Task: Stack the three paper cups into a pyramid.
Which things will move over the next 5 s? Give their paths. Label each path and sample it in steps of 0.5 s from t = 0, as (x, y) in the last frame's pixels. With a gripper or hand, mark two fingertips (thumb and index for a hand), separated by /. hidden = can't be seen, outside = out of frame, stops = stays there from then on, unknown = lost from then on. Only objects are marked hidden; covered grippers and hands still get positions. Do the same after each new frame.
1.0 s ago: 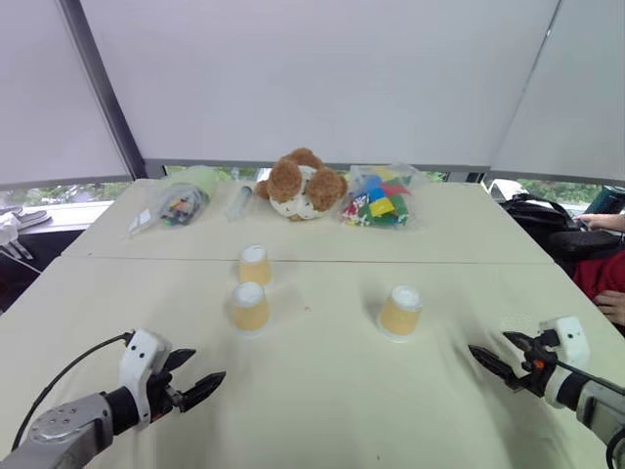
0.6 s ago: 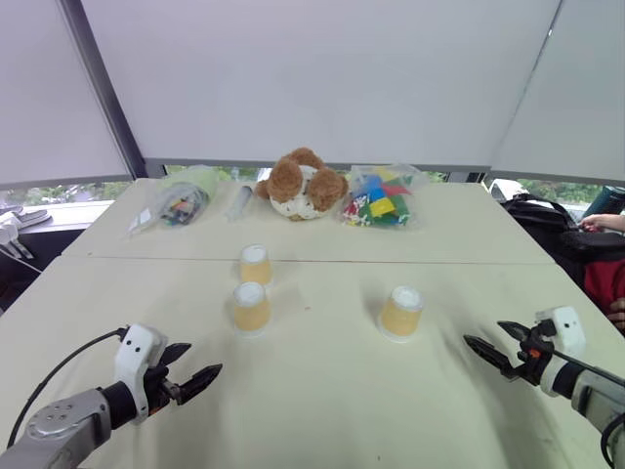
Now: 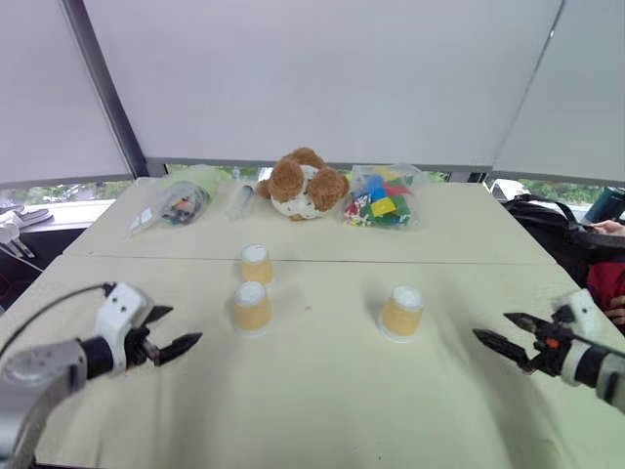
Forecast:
yellow paper cup: (252, 310) (253, 309) (252, 308) (276, 319) (304, 333) (315, 348) (313, 345) (317, 345) stops
yellow paper cup: (257, 267) (258, 267) (258, 267) (258, 267) (258, 267) (258, 267) (260, 266) (264, 264) (266, 264) (267, 276) (271, 305)
left gripper: (202, 333)/(174, 308) (251, 313)/(232, 283) (270, 302)/(253, 278) (292, 313)/(280, 289) (320, 331)/(314, 302) (330, 347)/(328, 306) (265, 289)/(261, 256) (274, 261)/(259, 235) (280, 262)/(263, 239) (283, 274)/(269, 252) (284, 301)/(273, 275)
right gripper: (473, 330)/(503, 314) (433, 328)/(453, 300) (426, 330)/(448, 302) (426, 330)/(450, 303) (428, 332)/(453, 305) (429, 328)/(454, 302) (430, 313)/(454, 287) (423, 297)/(447, 269) (423, 301)/(448, 274) (422, 301)/(446, 275) (418, 302)/(441, 275)
human hand on the left: (595, 228)/(589, 226) (598, 213)/(596, 223) (593, 184)/(578, 191) (603, 205)/(592, 212) (612, 220)/(602, 222) (615, 227)/(606, 228) (617, 228)/(610, 233) (622, 231)/(618, 242) stops
human hand on the right: (617, 299)/(607, 312) (609, 298)/(602, 309) (605, 294)/(597, 306) (608, 298)/(599, 307) (611, 302)/(602, 309) (615, 306)/(606, 313) (614, 305)/(605, 312) outside outside outside outside

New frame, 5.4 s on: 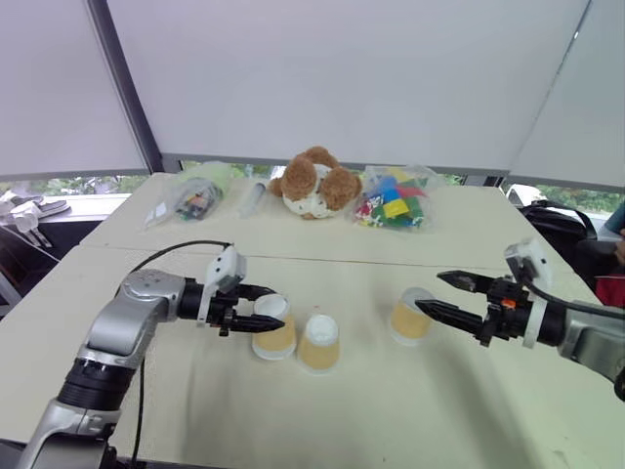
yellow paper cup: (412, 317) (412, 317) (412, 317) (412, 317) (412, 317) (411, 317) (410, 317) (410, 317) (409, 315) (388, 301) (312, 285)
left gripper: (285, 323)/(277, 293) (284, 336)/(279, 305) (286, 336)/(281, 305) (291, 333)/(285, 302) (291, 346)/(285, 303) (246, 327)/(241, 286) (243, 329)/(236, 287) (253, 338)/(244, 294) (260, 342)/(250, 297) (254, 342)/(244, 297) (237, 352)/(227, 308)
right gripper: (414, 302)/(436, 276) (422, 317)/(438, 282) (418, 358)/(428, 313) (416, 367)/(426, 321) (419, 367)/(429, 322) (429, 336)/(447, 304) (423, 323)/(443, 296) (411, 317)/(432, 292) (403, 311)/(425, 289) (385, 294)/(404, 275) (312, 281)/(322, 249)
human hand on the left: (623, 233)/(618, 245) (621, 232)/(616, 243) (618, 234)/(612, 236) (604, 215)/(580, 228) (582, 208)/(557, 215) (594, 206)/(574, 211) (601, 209)/(585, 212) (605, 214)/(592, 213) (603, 207)/(592, 206) (590, 221)/(581, 220) (584, 277)/(589, 288)

